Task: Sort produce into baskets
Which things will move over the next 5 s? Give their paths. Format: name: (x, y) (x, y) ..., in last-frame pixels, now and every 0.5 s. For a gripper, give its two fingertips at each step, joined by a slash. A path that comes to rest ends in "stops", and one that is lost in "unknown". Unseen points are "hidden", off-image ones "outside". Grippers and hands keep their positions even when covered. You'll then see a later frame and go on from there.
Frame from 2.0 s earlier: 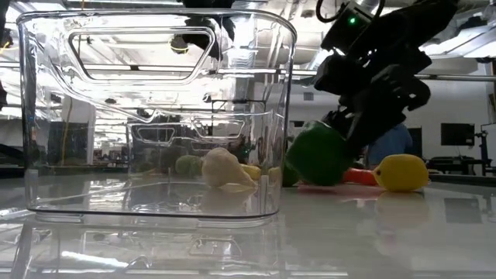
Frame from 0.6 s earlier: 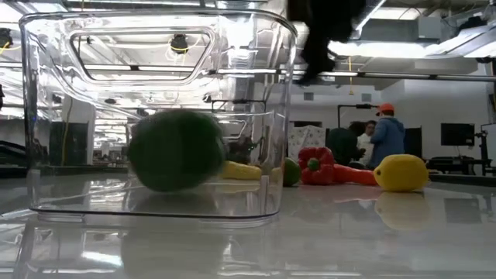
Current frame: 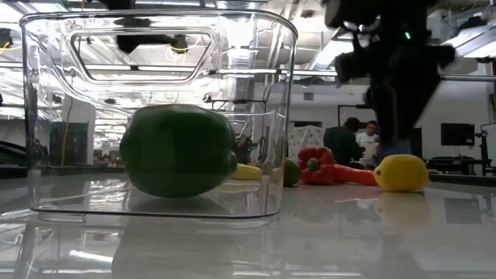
yellow lemon: (401, 173) (393, 173) (312, 114) (228, 84) hidden hidden hidden hidden hidden hidden hidden
yellow corn cob: (240, 171) (240, 171) (240, 171) (240, 171) (240, 171) (240, 171) (240, 171) (240, 171) (241, 171) (246, 135) (239, 92)
robot's left gripper: (177, 41)/outside (182, 51)/(197, 12) (191, 29)/outside (171, 20)/outside (161, 6)/outside (165, 15)/outside (166, 13)/outside (165, 16)/outside (165, 15)/outside (164, 17)/outside (162, 23)/outside
robot's right gripper: (405, 142)/(387, 147) (411, 178)/(394, 175) (337, 117)/(330, 122) (222, 81)/(231, 89) (183, 85)/(196, 96) (234, 109)/(242, 115) (238, 156)/(247, 157) (247, 172)/(252, 171) (254, 173)/(256, 173) (264, 130)/(267, 130) (263, 69)/(263, 79)

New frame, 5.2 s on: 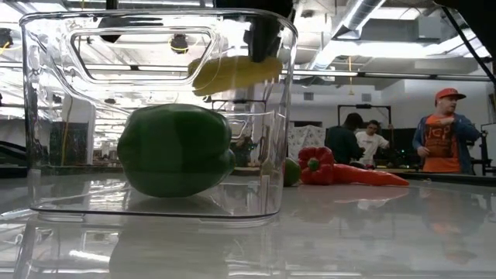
yellow corn cob: (235, 74) (224, 123) (221, 175) stops
robot's left gripper: (162, 23)/outside (163, 17)/outside (157, 13)/outside (157, 12)/outside (154, 19)/outside (153, 17)/outside (153, 18)/outside (153, 18)/outside (153, 17)/outside (152, 7)/outside (154, 4)/outside
robot's right gripper: (260, 62)/(259, 73) (263, 41)/(271, 75) outside/(419, 30) outside outside outside outside outside (442, 136)/(399, 130) (268, 54)/(272, 61) (181, 33)/(192, 44)

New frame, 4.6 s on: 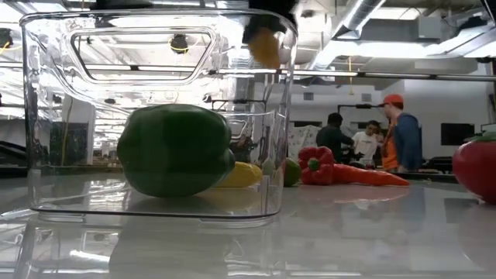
yellow corn cob: (221, 175) (221, 175) (221, 175) (221, 175) (221, 175) (221, 175) (221, 175) (221, 175) (221, 175) (215, 176) (206, 177)
brown sweet potato: hidden hidden hidden hidden hidden hidden hidden (267, 98) (252, 71) hidden hidden
robot's left gripper: (152, 3)/outside (154, 6)/outside (151, 21)/outside (145, 29)/outside (147, 34)/outside (151, 38)/(165, 2) (151, 38)/(165, 1) (153, 36)/outside (155, 34)/outside (158, 24)/outside outside
robot's right gripper: (242, 43)/(250, 52) (175, 39)/(186, 51) (188, 64)/(199, 78) (282, 130)/(287, 133) (283, 155)/(289, 156) (282, 172)/(289, 171) (292, 177)/(295, 176) (274, 137)/(278, 140) (253, 49)/(250, 68) (228, 45)/(236, 72) (281, 113)/(291, 121)

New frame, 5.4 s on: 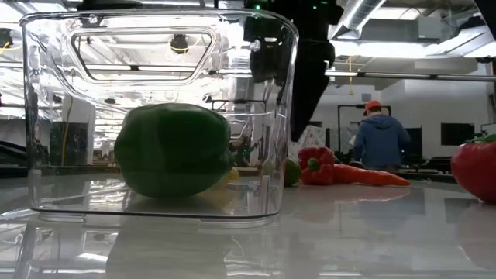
orange carrot: (366, 176) (366, 176) (366, 176) (367, 176) (369, 176) (370, 176) (371, 176) (371, 176) (384, 177) (397, 176) (398, 176)
green lime: (286, 172) (286, 172) (280, 171) (270, 170) (268, 170) stops
red bell pepper: (316, 166) (316, 166) (316, 166) (320, 166) (331, 166) (341, 167) (346, 167) (346, 167) (367, 167) (333, 140) (278, 79)
robot's left gripper: (140, 3)/outside (142, 13)/outside (142, 21)/outside stops
robot's right gripper: (299, 132)/(295, 142) (293, 142)/(278, 145) (296, 167)/(278, 167) (287, 171)/(272, 170) (309, 156)/(300, 159) (342, 143)/(333, 150) (333, 136)/(319, 140) (337, 148)/(320, 149) (379, 175)/(355, 174) (363, 170)/(345, 168) (265, 61)/(263, 83)

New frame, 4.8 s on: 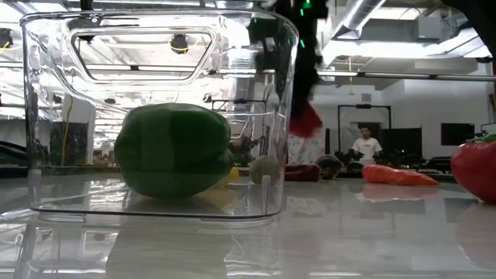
red tomato: (484, 169) (484, 169) (484, 169) (484, 169) (484, 169) (486, 169) (430, 151) (294, 105) (219, 68) (188, 83) hidden
red bell pepper: (301, 119) (243, 19) (243, 139) (242, 145) (242, 151) stops
robot's left gripper: (139, 23)/outside (139, 22)/outside (138, 16)/outside (136, 10)/outside (136, 10)/outside (138, 14)/outside (139, 18)/outside (139, 21)/outside (138, 25)/outside (136, 30)/outside (135, 49)/(147, 11)
robot's right gripper: (299, 119)/(293, 124) outside/(235, 31) (253, 9)/(262, 57) (415, 69)/(395, 94) outside/(476, 122) outside (449, 153)/(435, 164) (288, 99)/(294, 112) (209, 53)/(222, 70) (169, 71)/(188, 90) (239, 115)/(253, 120)

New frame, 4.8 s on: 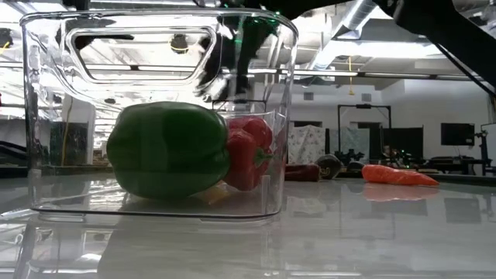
green bell pepper: (168, 150) (168, 150) (168, 150) (168, 150) (168, 150) (161, 149) (156, 148) stops
robot's left gripper: (134, 38)/outside (149, 61)/(163, 25) (157, 57)/(172, 24) (159, 54)/(173, 20) (165, 29)/outside (165, 18)/outside (164, 18)/outside (159, 10)/outside (154, 22)/outside (160, 37)/outside (163, 43)/(173, 5)
robot's right gripper: (195, 90)/(213, 104) (262, 143)/(272, 145) (287, 170)/(290, 168) (291, 177)/(293, 176) (261, 142)/(265, 144) outside/(219, 14) (242, 25)/(244, 56) (321, 118)/(312, 127) (356, 138)/(362, 140) (366, 159)/(377, 159) (376, 184)/(386, 184)

